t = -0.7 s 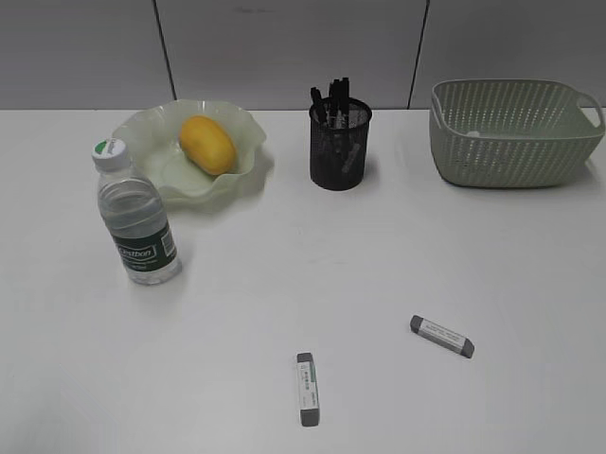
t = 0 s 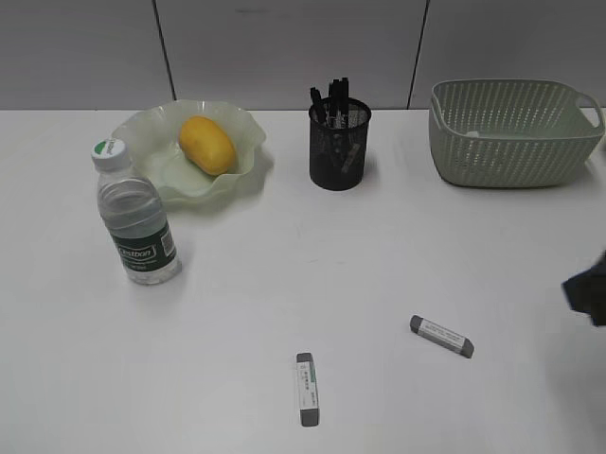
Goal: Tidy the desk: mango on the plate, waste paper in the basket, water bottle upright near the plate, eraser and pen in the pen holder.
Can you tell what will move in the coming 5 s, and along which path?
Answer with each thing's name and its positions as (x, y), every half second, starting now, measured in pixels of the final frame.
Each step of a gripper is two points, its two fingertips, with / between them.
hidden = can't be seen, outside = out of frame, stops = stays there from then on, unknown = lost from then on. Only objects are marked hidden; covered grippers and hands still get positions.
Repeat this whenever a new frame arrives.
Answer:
grey eraser with white label: (442, 337) (442, 337) (399, 249) (346, 144) (341, 139) (337, 143) (338, 163) stops
robot's left gripper: outside outside outside outside outside outside outside outside outside/(21, 251) (255, 306)/(290, 319) (282, 356)/(318, 363)
robot's right gripper: (588, 293)/outside (420, 317)/(443, 300) (423, 329)/(437, 315) (348, 78)/(361, 71) (325, 45)/(337, 43) (322, 81)/(357, 75) (434, 179)/(468, 164) outside outside outside outside

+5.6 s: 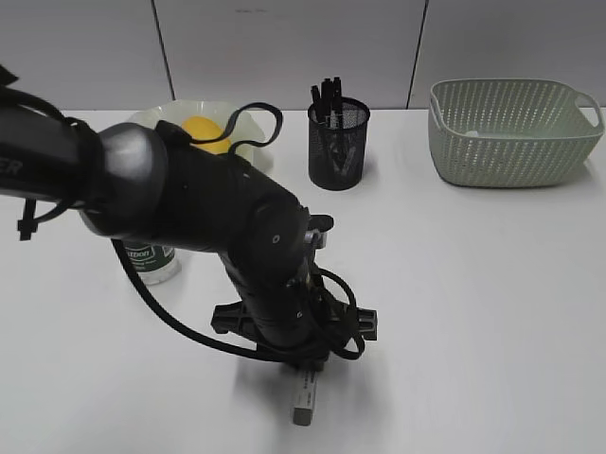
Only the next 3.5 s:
grey eraser with white and green label: (306, 389) (360, 222) (343, 122) (338, 125) (339, 141) (339, 155) (339, 161) (339, 161)
robot's left gripper: (299, 362)/(318, 363) (366, 220)/(378, 222) (326, 41)/(336, 43) (344, 61)/(353, 64) (326, 60)/(350, 67) (212, 120)/(220, 122) outside outside

